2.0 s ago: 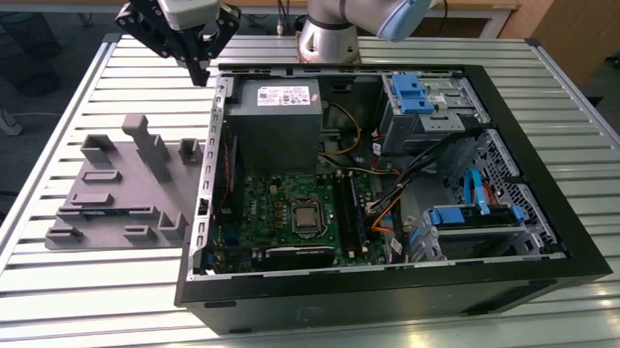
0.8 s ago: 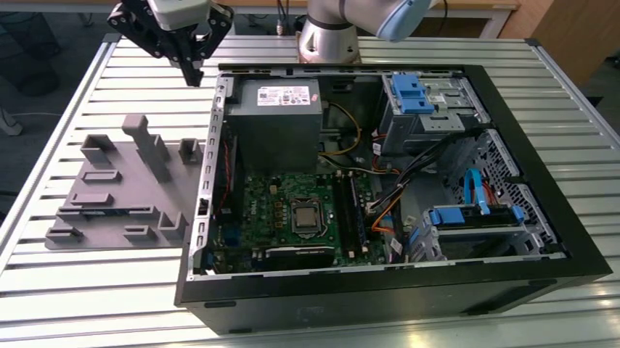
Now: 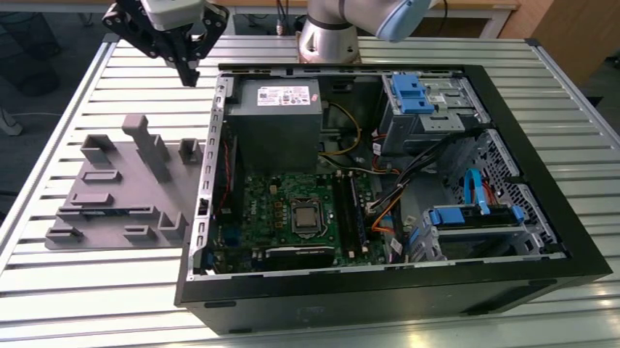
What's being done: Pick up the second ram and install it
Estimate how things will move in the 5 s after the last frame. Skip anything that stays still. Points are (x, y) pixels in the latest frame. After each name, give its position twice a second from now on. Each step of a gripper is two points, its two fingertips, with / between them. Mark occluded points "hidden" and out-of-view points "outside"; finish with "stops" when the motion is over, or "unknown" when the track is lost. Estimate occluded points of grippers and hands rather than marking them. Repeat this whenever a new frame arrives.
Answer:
gripper: (194, 88)/(194, 88) (192, 89)/(192, 89) (190, 89)/(189, 89) (188, 89)/(187, 89) (186, 89)/(185, 89) (184, 89)/(184, 89) (183, 89)/(183, 89) stops

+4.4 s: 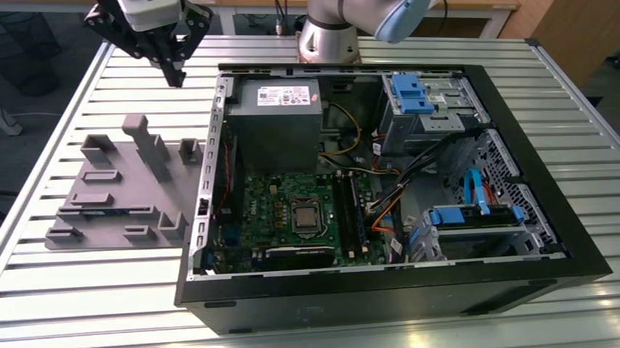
gripper: (181, 89)/(180, 89) (180, 89)/(179, 89) (179, 89)/(178, 89) (178, 89)/(177, 89) (177, 89)/(176, 89) (176, 89)/(176, 89) (175, 90)/(175, 90) (174, 90)/(174, 90) (168, 90)/(167, 90) (165, 90)/(164, 90) (161, 91)/(161, 91)

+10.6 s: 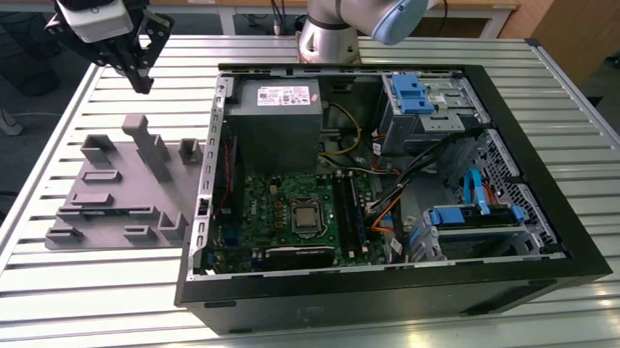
gripper: (149, 95)/(148, 95) (148, 95)/(147, 95) (147, 96)/(147, 96) (146, 97)/(146, 97) (146, 97)/(145, 97) (145, 98)/(145, 98) (144, 98)/(144, 98) (142, 99)/(142, 99) (138, 99)/(138, 99) (133, 101)/(133, 101) (129, 105)/(128, 105)

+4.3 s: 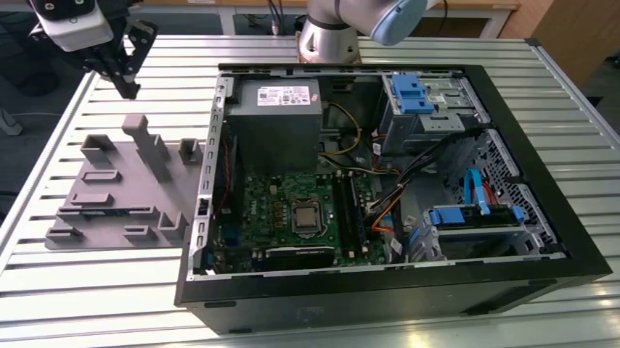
gripper: (135, 100)/(135, 100) (131, 103)/(130, 103) (126, 106)/(126, 106) (120, 108)/(120, 108) (113, 109)/(113, 109) (107, 111)/(107, 111) (101, 114)/(101, 114) (94, 117)/(94, 117) (87, 120)/(87, 120) (80, 124)/(80, 124) (72, 127)/(72, 127)

